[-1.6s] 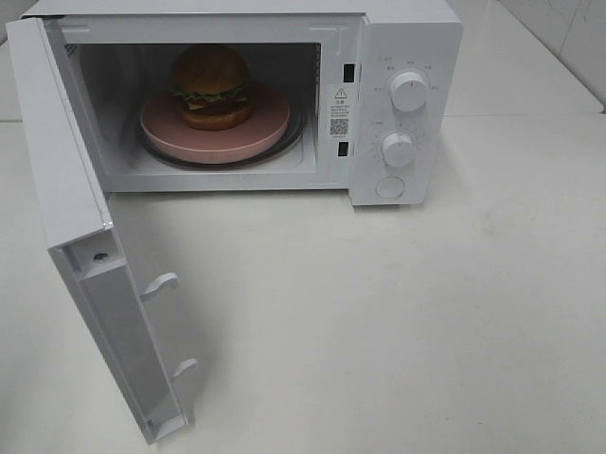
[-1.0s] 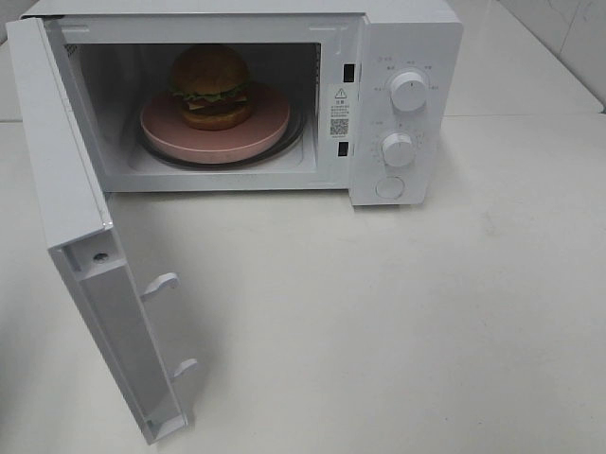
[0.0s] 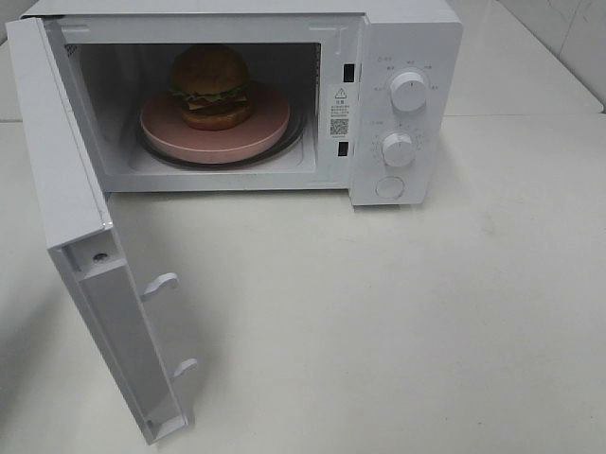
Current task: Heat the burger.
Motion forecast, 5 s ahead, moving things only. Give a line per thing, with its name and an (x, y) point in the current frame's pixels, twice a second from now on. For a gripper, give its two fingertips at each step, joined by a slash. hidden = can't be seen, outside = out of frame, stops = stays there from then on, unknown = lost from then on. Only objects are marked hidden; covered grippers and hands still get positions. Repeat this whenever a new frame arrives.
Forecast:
white microwave door: (89, 214) (101, 211) (127, 198) (176, 170) (199, 142) (202, 123) (202, 117) stops
left gripper: outside outside (85, 171)/(88, 181) (145, 146)/(149, 155) (217, 113)/(221, 121) (270, 83)/(275, 91) (317, 84)/(323, 90) (331, 95)/(337, 101) (342, 155)/(349, 163) (331, 249)/(339, 262) (193, 262)/(196, 273)

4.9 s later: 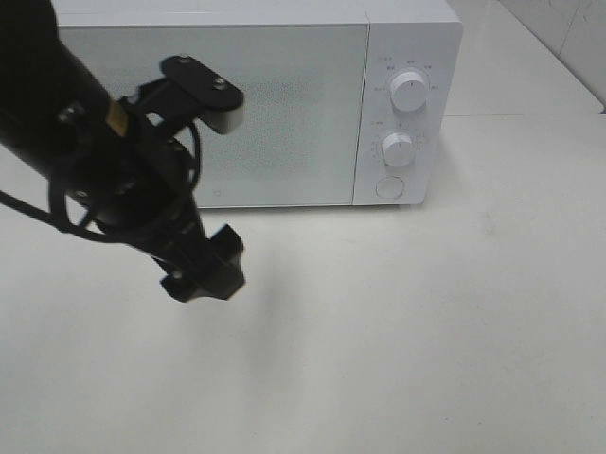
left gripper: (230, 272)/(236, 283) (45, 222)/(39, 236) outside outside outside outside outside outside outside outside outside

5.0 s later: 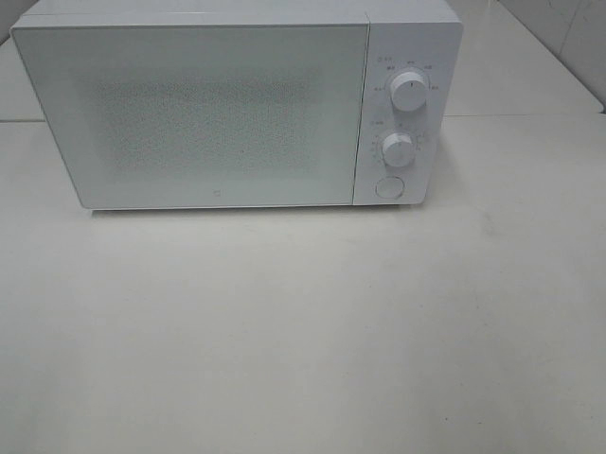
right gripper: outside outside (567, 117)/(574, 103) (582, 132)/(591, 117) (512, 186)/(523, 176) (447, 184)/(474, 178) (386, 143)/(438, 142) (370, 135)/(430, 135) (365, 135)/(426, 135) (364, 146)/(426, 146) (364, 147)/(423, 148)

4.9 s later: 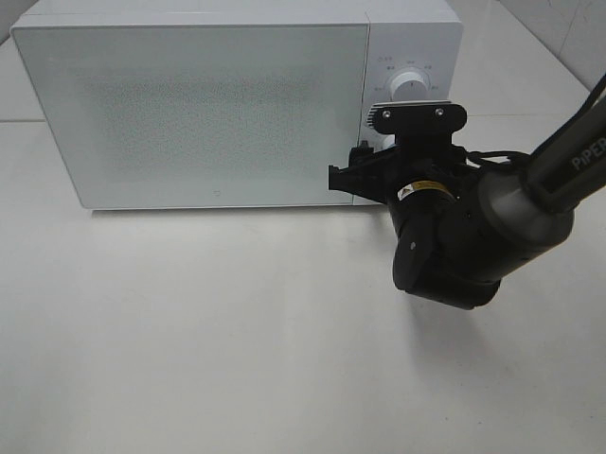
right gripper: (363, 148)/(424, 148) (370, 147)/(420, 148) (377, 147)/(416, 148) (383, 143)/(413, 152) (391, 134)/(405, 163) (401, 133)/(394, 165) (401, 133)/(393, 166) (401, 133)/(392, 167) (397, 131)/(392, 172) (381, 130)/(382, 176) (364, 179)/(376, 183)

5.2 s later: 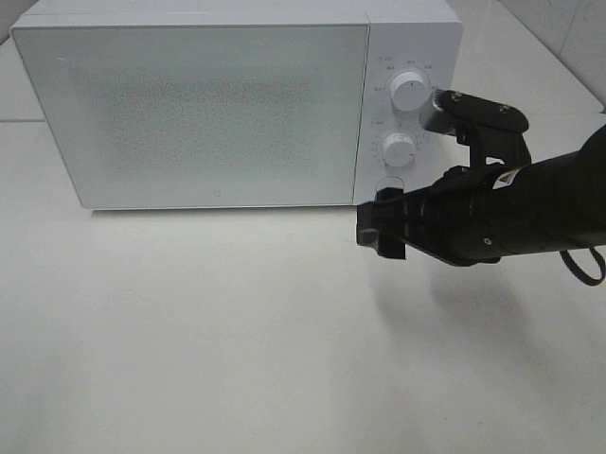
right gripper: (364, 225)/(383, 196) (395, 308)/(388, 294) (458, 308)/(450, 290) outside outside outside outside outside outside outside outside

